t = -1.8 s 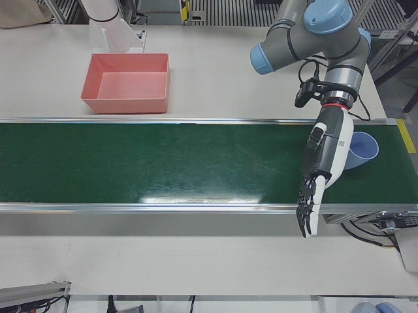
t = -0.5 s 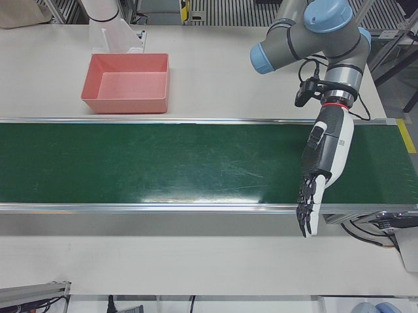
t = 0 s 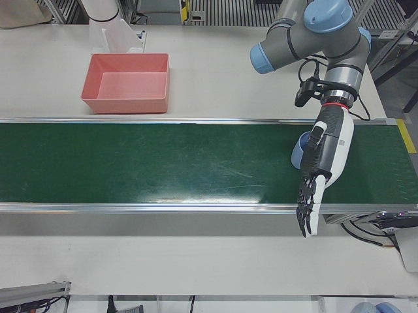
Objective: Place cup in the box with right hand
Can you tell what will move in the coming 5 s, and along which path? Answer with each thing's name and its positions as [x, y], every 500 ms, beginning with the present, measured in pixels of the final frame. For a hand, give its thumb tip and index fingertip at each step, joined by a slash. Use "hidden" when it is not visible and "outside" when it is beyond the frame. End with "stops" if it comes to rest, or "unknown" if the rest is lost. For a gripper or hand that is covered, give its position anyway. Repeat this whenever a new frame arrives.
blue plastic cup: [307, 150] [292, 150] [278, 149] [263, 149] [248, 149] [230, 149] [217, 149] [202, 149] [187, 149] [171, 149] [154, 149]

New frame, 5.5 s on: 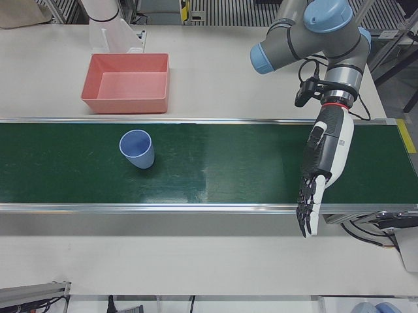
blue plastic cup: [137, 149] [124, 149] [112, 149] [97, 148] [81, 148] [65, 148] [50, 148] [38, 148] [25, 148] [12, 148] [2, 148]

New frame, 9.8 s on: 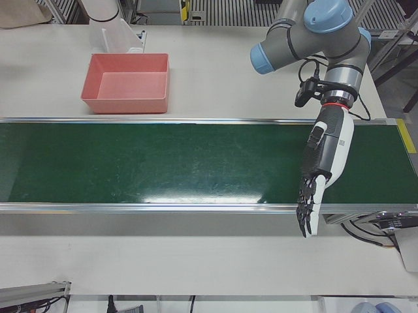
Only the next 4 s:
blue plastic cup: hidden [10, 47] [35, 47] [61, 47] [80, 45] [85, 47] [128, 79] [139, 76] [150, 74]
left robot hand: outside [25, 35]/[27, 61] [39, 33]/[56, 61] [55, 32]/[85, 60] [73, 31]/[102, 57] [78, 33]/[106, 56] [84, 27]/[102, 55] outside outside

